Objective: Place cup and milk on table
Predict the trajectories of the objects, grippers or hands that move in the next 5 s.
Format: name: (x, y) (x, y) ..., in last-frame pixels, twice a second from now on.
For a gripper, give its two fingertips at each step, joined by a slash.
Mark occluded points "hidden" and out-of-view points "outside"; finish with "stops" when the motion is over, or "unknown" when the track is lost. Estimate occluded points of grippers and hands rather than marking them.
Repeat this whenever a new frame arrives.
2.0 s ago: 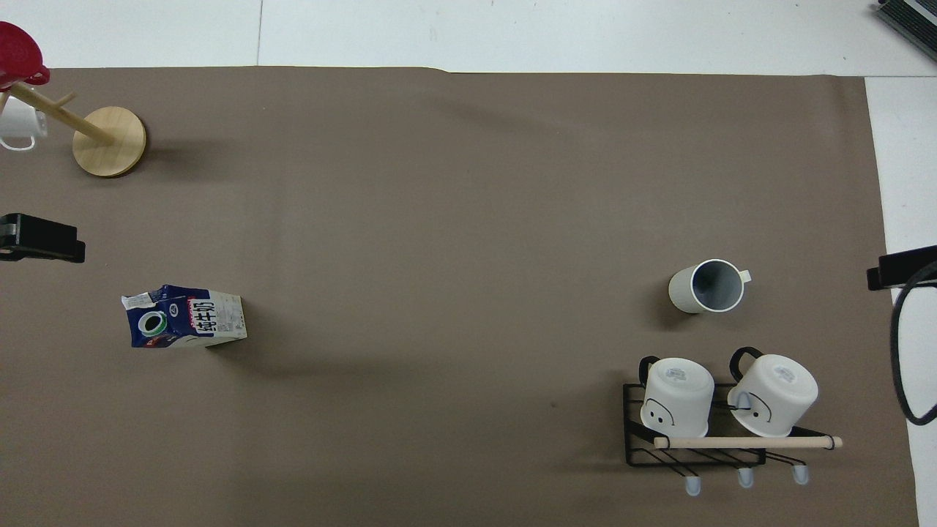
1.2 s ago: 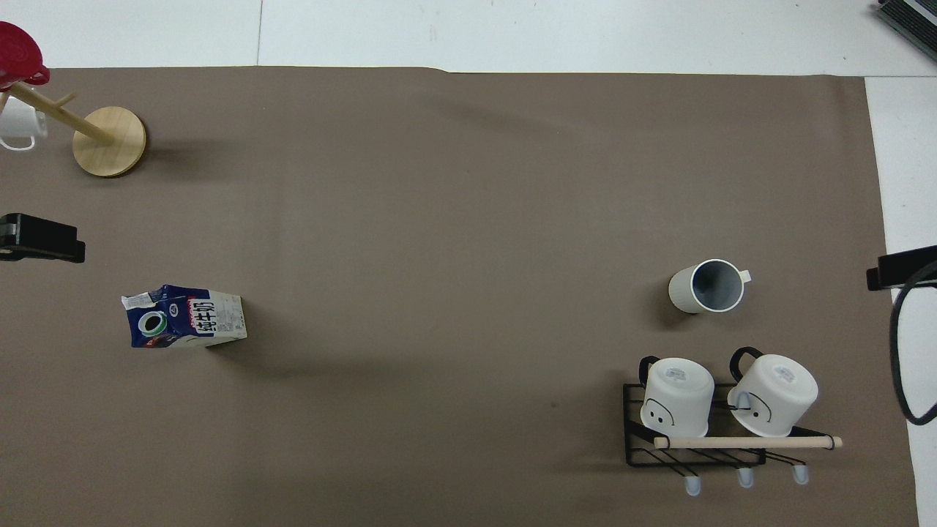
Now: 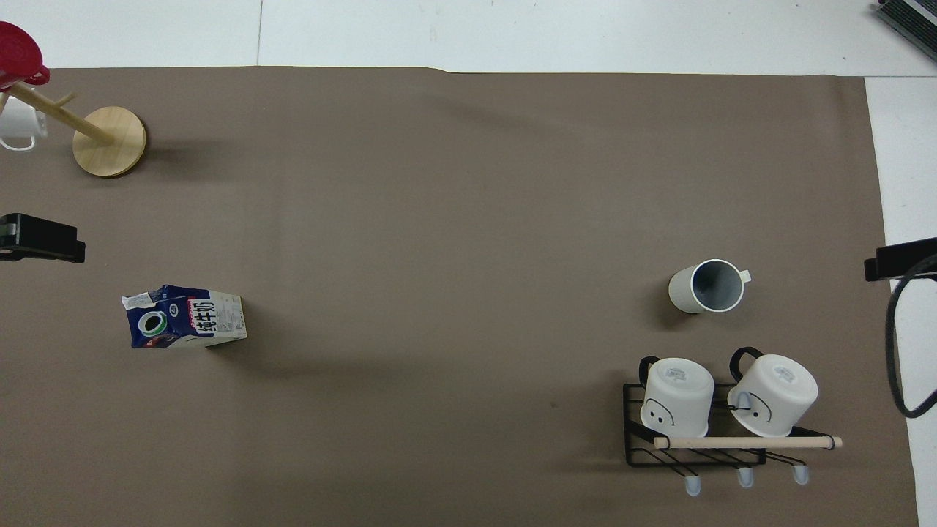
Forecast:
white cup with dark interior: (709, 287) (709, 287) (709, 287) (709, 287) (709, 287) (709, 289) (713, 291) (724, 283) (676, 272) hidden hidden
robot's left gripper: (72, 251)/outside (72, 251)/outside (72, 251)/outside (72, 251)/outside (72, 251)/outside (72, 251)/outside (72, 251)/outside (73, 252)/outside (90, 267)/(3, 273) (136, 298)/(60, 302) (162, 302)/(92, 306)
robot's right gripper: outside/(873, 269) (873, 258)/(796, 258) (774, 271)/(710, 275) (733, 281)/(676, 286) (716, 291)/(663, 295) (701, 294)/(670, 297) (685, 295)/(682, 295) (705, 292)/(702, 293) (659, 278)/(656, 279) (572, 275)/(570, 277) (500, 294)/(498, 296)

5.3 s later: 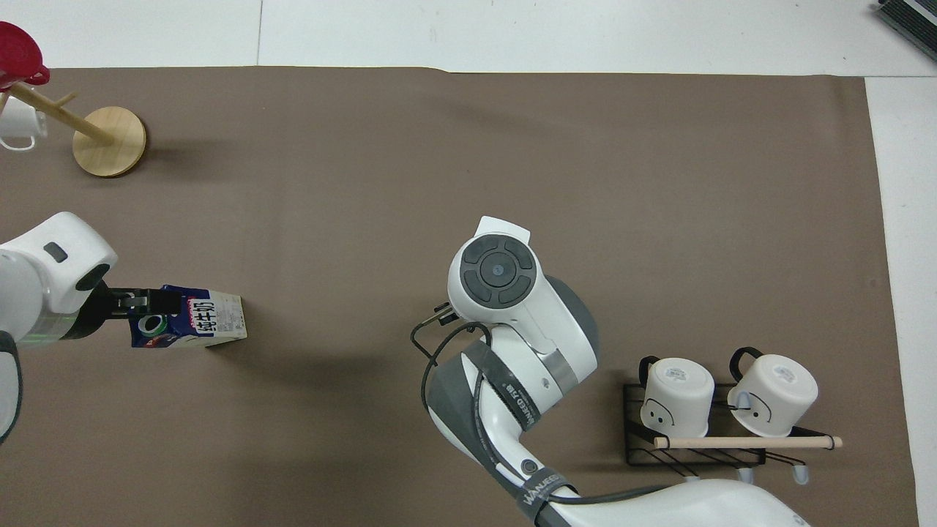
blue and white milk carton: (184, 318) (184, 318) (184, 317) (187, 311) (225, 304) (316, 305) (380, 294) (394, 291) stops
robot's left gripper: (171, 302)/(102, 306) (188, 307)/(123, 311) (179, 307)/(143, 309) (171, 299)/(140, 301) (204, 295)/(174, 297) (322, 296)/(293, 299) (387, 285)/(360, 288) (402, 284)/(369, 287) (415, 283)/(355, 289) (377, 280)/(307, 287) (201, 294)/(118, 293)
robot's right gripper: (476, 301)/(474, 302) (467, 305)/(465, 306) (470, 306)/(461, 311) (490, 289)/(443, 311) (566, 270)/(504, 288) (677, 243)/(609, 248) (734, 230)/(659, 234) (828, 223)/(742, 219) (915, 229)/(827, 215) outside/(881, 230) outside/(863, 253)

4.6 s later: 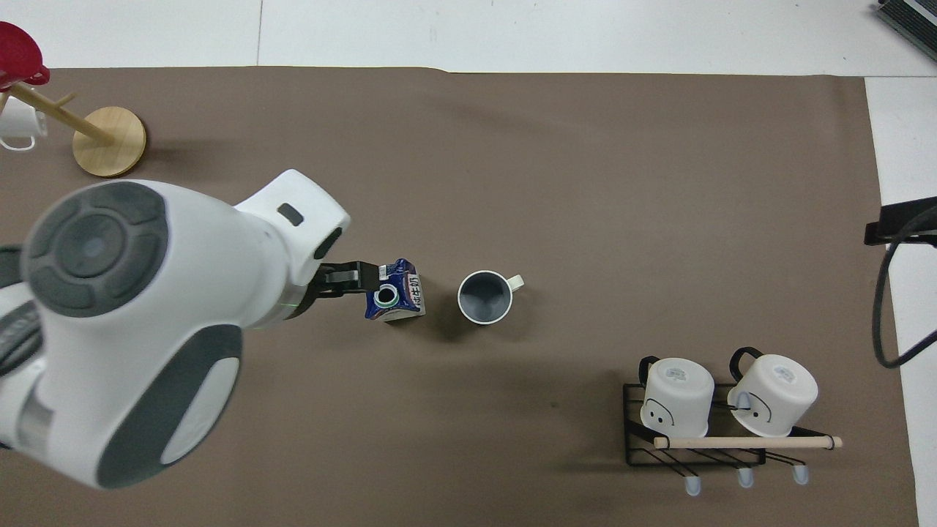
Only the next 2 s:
robot's left gripper: (353, 281)/(280, 287) (170, 296)/(84, 294) (84, 309)/outside (77, 312)/outside (75, 314)/outside
robot's right gripper: outside/(872, 235) outside/(865, 254) outside/(857, 260) stops

